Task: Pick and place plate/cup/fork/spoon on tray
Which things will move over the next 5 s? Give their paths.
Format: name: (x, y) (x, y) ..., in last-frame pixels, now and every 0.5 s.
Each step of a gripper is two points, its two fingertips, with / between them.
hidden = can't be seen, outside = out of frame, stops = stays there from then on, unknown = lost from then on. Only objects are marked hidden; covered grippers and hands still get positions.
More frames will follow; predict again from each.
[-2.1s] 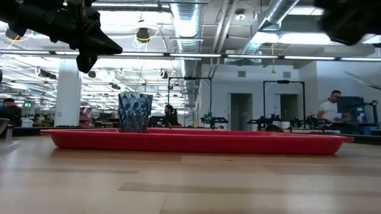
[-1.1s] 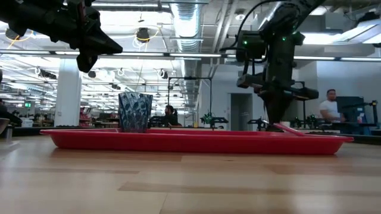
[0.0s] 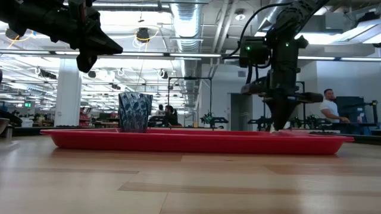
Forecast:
red plastic tray: (197, 141) (206, 141) (208, 141) (208, 141) (208, 141) (208, 141) (208, 141) (208, 141) (207, 141) stops
fork with pink handle: (288, 133) (288, 134) (284, 135) (281, 135) (281, 135) (281, 135) (281, 135) (293, 131) (305, 124) (291, 124) (283, 134)
robot's left gripper: (122, 50)/(122, 50) (122, 50)/(122, 50) (121, 51)/(121, 51) (121, 52)/(121, 52) (121, 52)/(121, 52) (121, 52)/(121, 52) (121, 52)/(121, 52) (121, 52)/(121, 52) (117, 60)/(117, 60) (115, 64)/(115, 64) (114, 63)/(114, 63)
robot's right gripper: (277, 130)/(278, 130) (283, 137)/(284, 137) (270, 137)/(278, 136) (260, 123)/(269, 124) (256, 127)/(265, 128) (263, 125)/(270, 127) (276, 136)/(285, 136) (289, 140)/(290, 140) (314, 132)/(316, 131) (295, 127)/(297, 127) (285, 140)/(295, 136)

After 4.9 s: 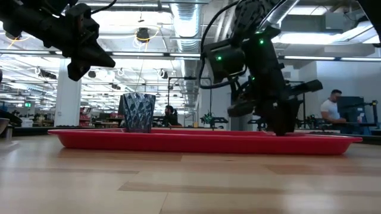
fork with pink handle: (283, 134) (280, 135) (280, 135) (280, 135) (275, 134) (224, 81) (192, 55) (182, 39) (172, 24) (164, 12) hidden
robot's left gripper: (114, 64)/(114, 64) (113, 63)/(113, 63) (112, 63)/(112, 63) (113, 65)/(113, 65) (113, 65)/(113, 65) (125, 55)/(126, 54) (154, 48)/(159, 40) (167, 38)/(173, 24) (171, 25)/(173, 14) (170, 25)/(170, 23) outside
robot's right gripper: (287, 140)/(294, 137) (268, 123)/(284, 120) (259, 114)/(263, 115) (249, 129)/(265, 133) (255, 132)/(255, 132) (217, 71)/(217, 71) (192, 41)/(192, 41) (175, 14)/(175, 14) outside outside outside

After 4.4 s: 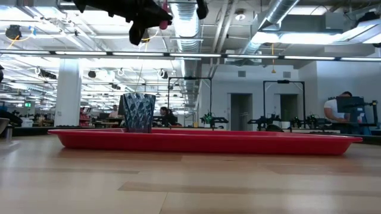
fork with pink handle: (164, 12) hidden hidden hidden hidden hidden hidden (233, 9) (259, 48) (285, 100) (287, 124)
robot's left gripper: (171, 21)/(171, 19) outside outside outside outside outside outside outside (148, 11)/(148, 7) (137, 13)/(137, 11) (135, 17)/(135, 16)
robot's right gripper: outside outside outside outside outside outside outside outside (251, 54)/(253, 56) (281, 112)/(284, 112) (278, 128)/(281, 128)

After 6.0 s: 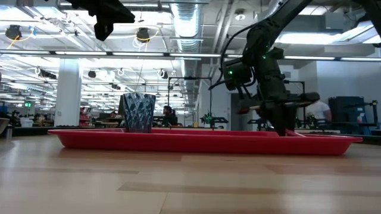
fork with pink handle: (288, 132) (287, 130) (280, 136) stops
robot's left gripper: (134, 20)/(134, 18) (134, 20)/(134, 19) (134, 21)/(134, 19) (134, 21)/(134, 19) (134, 20)/(134, 19) (134, 20)/(134, 19) (134, 20)/(134, 19) (134, 21)/(134, 19) (134, 21)/(134, 19) (132, 24)/(133, 22) (117, 21)/(117, 21)
robot's right gripper: (287, 140)/(292, 139) (282, 140)/(290, 139) (284, 140)/(292, 139) (290, 139)/(296, 138) (292, 139)/(298, 138) (293, 139)/(299, 138) (294, 138)/(301, 137) (292, 138)/(301, 137) (287, 139)/(300, 136) (250, 106)/(252, 108) (234, 86)/(234, 86)

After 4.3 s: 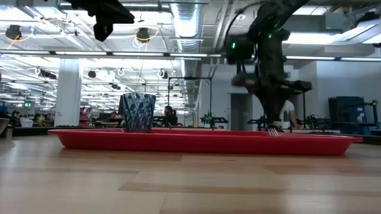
blue patterned cup: (139, 114) (139, 114) (139, 114) (139, 114) (139, 114) (139, 114) (137, 113) (134, 113) stops
robot's left gripper: (133, 21)/(134, 19) (123, 9)/(123, 9) (104, 46)/(104, 46) (91, 59)/(91, 59) (96, 64)/(96, 64) (102, 114)/(102, 114) (86, 142)/(86, 142) (77, 140)/(77, 140) (80, 127)/(80, 127) (78, 129)/(78, 129) (86, 106)/(86, 106)
robot's right gripper: (271, 121)/(278, 122) (232, 92)/(232, 92) (239, 92)/(239, 92) (241, 69)/(241, 69) (248, 74)/(248, 74) (252, 79)/(253, 79) (253, 79)/(253, 79) (253, 79)/(253, 79) (322, 113)/(322, 113) (349, 150)/(349, 150) (331, 110)/(331, 111)

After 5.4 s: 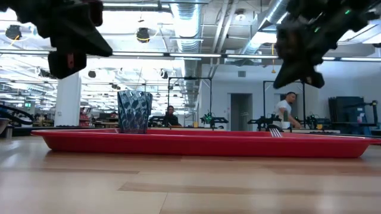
metal spoon: hidden hidden hidden hidden hidden (280, 122) (279, 113) (279, 129) (279, 135) stops
robot's left gripper: (110, 54)/(110, 54) (105, 52)/(105, 52) (107, 63)/(107, 63) (101, 64)/(101, 64) (101, 59)/(101, 59) (99, 59)/(99, 59) (94, 57)/(94, 57) stops
robot's right gripper: (274, 84)/(274, 85) (276, 111)/(279, 112) (279, 130)/(286, 131) (276, 138)/(283, 138) (280, 137)/(280, 137) (275, 120)/(275, 120) (276, 116)/(277, 117) (276, 138)/(276, 138) (277, 139)/(277, 139) (274, 139)/(278, 139) (276, 146)/(279, 146)

